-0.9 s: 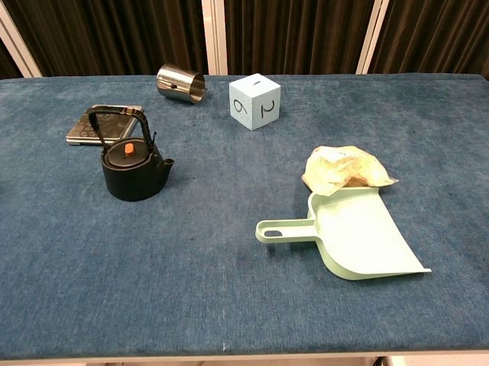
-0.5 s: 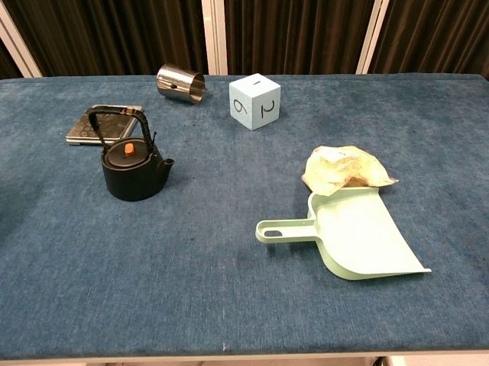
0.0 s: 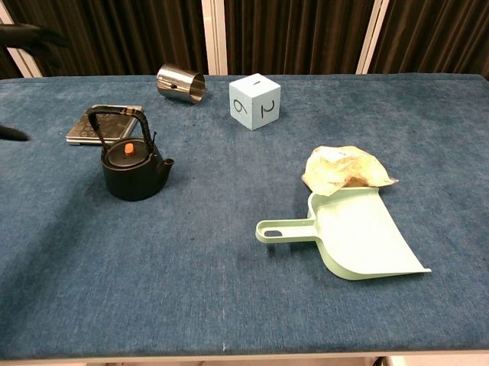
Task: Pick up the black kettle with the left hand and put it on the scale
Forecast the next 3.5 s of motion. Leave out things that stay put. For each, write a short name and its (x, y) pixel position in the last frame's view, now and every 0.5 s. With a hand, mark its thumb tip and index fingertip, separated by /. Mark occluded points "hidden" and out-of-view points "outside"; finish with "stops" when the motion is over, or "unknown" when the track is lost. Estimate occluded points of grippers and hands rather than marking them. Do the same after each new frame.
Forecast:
black kettle: (133, 162) (133, 162) (133, 162) (134, 163) (133, 165) (126, 160) (102, 139) (77, 122)
left robot hand: (28, 138)/(66, 43) (104, 153)/(138, 97) (128, 161)/(133, 124) (142, 171)/(125, 142) (151, 171)/(118, 145) (161, 132)/(107, 132) (143, 86)/(81, 105) (109, 70)/(54, 83)

